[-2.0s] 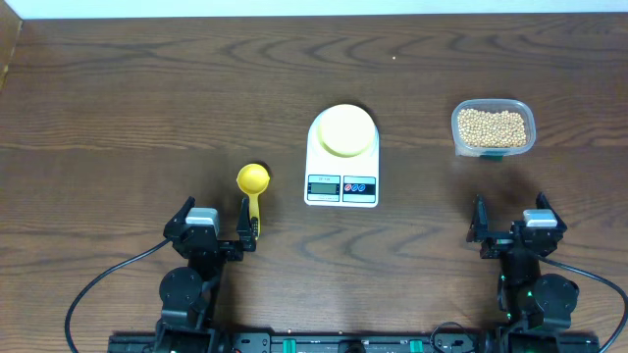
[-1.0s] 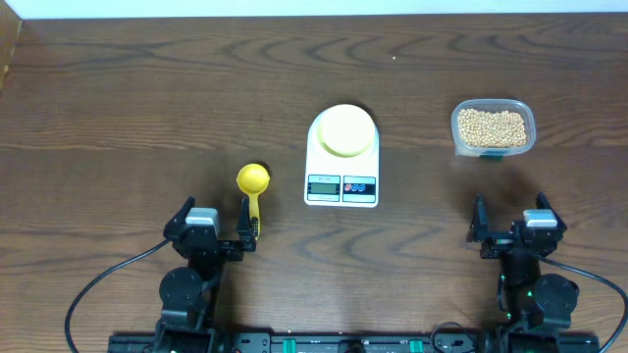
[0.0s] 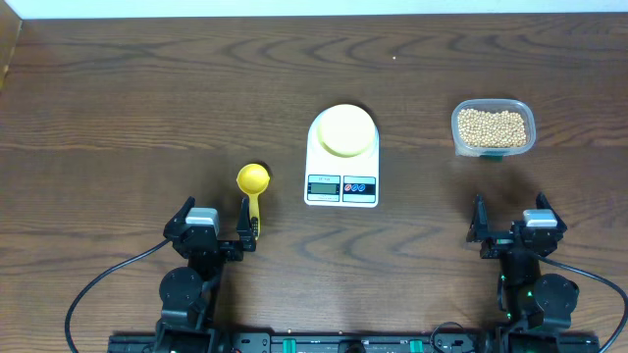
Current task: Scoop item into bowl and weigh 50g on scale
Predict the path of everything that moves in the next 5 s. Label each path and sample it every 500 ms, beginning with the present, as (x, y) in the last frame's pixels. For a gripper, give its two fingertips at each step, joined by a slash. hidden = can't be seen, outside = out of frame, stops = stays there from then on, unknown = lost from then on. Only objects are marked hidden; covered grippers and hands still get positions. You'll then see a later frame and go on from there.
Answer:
robot's left gripper: (195, 199)/(245, 201) (195, 199)/(245, 201) (195, 199)/(245, 201) (195, 199)/(245, 201) (195, 199)/(245, 201) (192, 199)/(242, 201) (174, 193)/(228, 191) (171, 166)/(228, 166) (161, 131)/(218, 130) (182, 145)/(230, 142) (186, 150)/(233, 147)

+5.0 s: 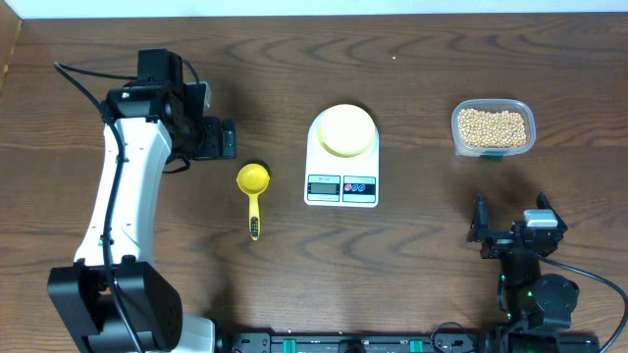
robot's left gripper: (186, 150)/(233, 147) (198, 149)/(244, 154) (199, 148)/(245, 154) (200, 149)/(247, 155) (215, 159)/(259, 169) (218, 165)/(260, 175) (220, 167)/(260, 177) (221, 160)/(261, 170) stops

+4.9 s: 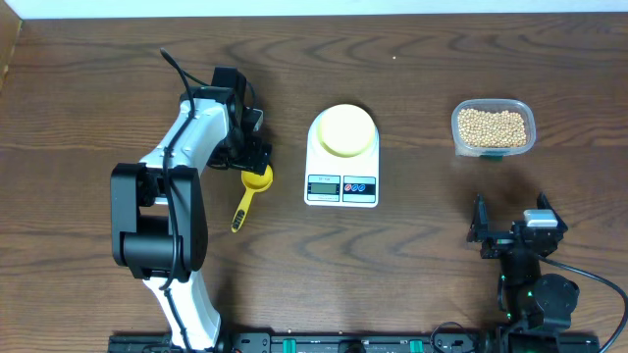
yellow measuring scoop: (251, 191) (250, 190) (253, 190) (259, 187) (261, 186) (261, 186) (259, 166) (255, 128) (268, 78) (283, 50) (284, 48)
robot's left gripper: (224, 161)/(261, 170) (225, 172)/(262, 181) (233, 170)/(255, 176) (242, 171)/(251, 173) (246, 171)/(248, 171) (246, 171)/(248, 171) (242, 151)/(244, 151) (234, 106)/(236, 107) (244, 61)/(246, 61) (256, 35)/(257, 35) (256, 33)/(257, 33)

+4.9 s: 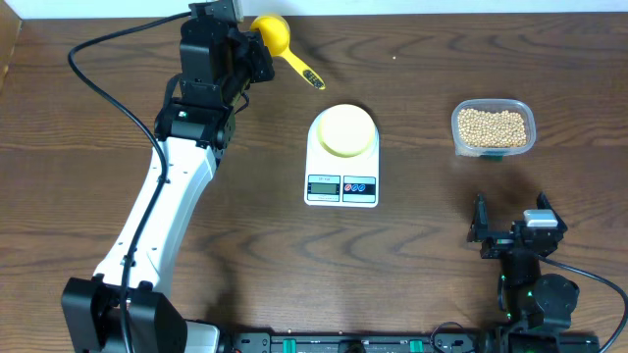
yellow measuring scoop: (284, 48) (284, 47) (284, 46) (284, 41) (282, 40) (280, 38) (277, 38) (277, 40) (277, 37) (276, 26) (286, 17)
robot's left gripper: (256, 33)/(257, 33) (256, 33)/(257, 32) (255, 32)/(257, 31) (255, 26)/(257, 25) (255, 25)/(257, 25) (252, 24)/(253, 24) (247, 23)/(249, 23) (247, 27)/(249, 26) (247, 24)/(249, 24) (247, 25)/(249, 23) (261, 19)/(262, 17)
robot's right gripper: (480, 196)/(537, 196) (480, 196)/(537, 196) (493, 187)/(554, 191) (501, 182)/(565, 186) (503, 142)/(571, 139) (464, 90)/(517, 75) (456, 86)/(504, 70) (463, 63)/(506, 57) (443, 38)/(470, 33) (413, 24)/(432, 6) (387, 29)/(405, 7)

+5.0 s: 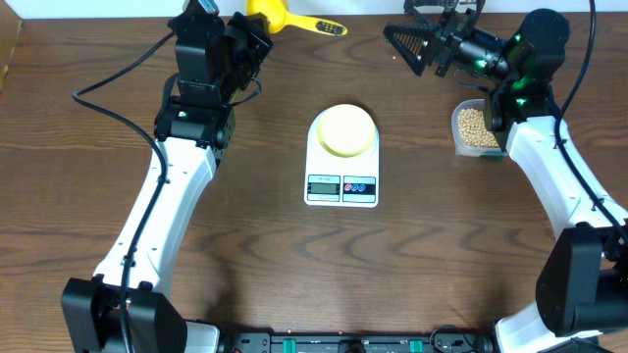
yellow measuring scoop: (286, 17) (290, 14) (304, 19) (313, 21) (320, 23) (323, 23) stops
robot's left gripper: (261, 19)/(262, 17) (270, 20)/(271, 19) (284, 23)/(285, 22) (298, 27)/(299, 25) (299, 27)/(300, 26) (301, 28)/(301, 26) (304, 29)/(305, 27) (306, 29)/(307, 28) (307, 31)/(308, 29) (307, 34)/(309, 27) (301, 46)/(315, 13)
robot's right gripper: (387, 29)/(405, 7) (380, 15)/(396, 7) (352, 24)/(367, 13) (348, 28)/(358, 19) (348, 30)/(355, 22) (348, 30)/(354, 23) (346, 30)/(351, 24) (345, 30)/(349, 25) (347, 28)/(349, 26) stops

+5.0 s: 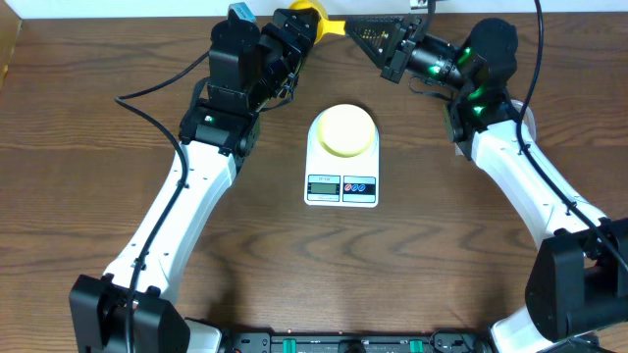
yellow measuring scoop: (327, 24) (334, 23) (384, 7) (427, 1) (438, 5) (444, 8) (444, 9) (444, 10) (444, 11) (443, 14) (443, 16)
robot's left gripper: (301, 46)/(315, 13) (301, 46)/(316, 13) (298, 49)/(319, 20) (289, 64)/(323, 50) (276, 87)/(315, 88) (268, 92)/(308, 94) (299, 113)/(336, 130) (310, 128)/(345, 150) (312, 139)/(349, 158) (318, 151)/(353, 170) (316, 160)/(350, 178)
robot's right gripper: (349, 25)/(349, 25) (359, 22)/(359, 22) (405, 8)/(405, 8) (443, 2)/(443, 2) (453, 8)/(453, 8) (452, 11)/(452, 11) (452, 11)/(452, 11) (452, 11)/(452, 11) (451, 13)/(451, 13) (451, 15)/(451, 15) (450, 18)/(450, 18)

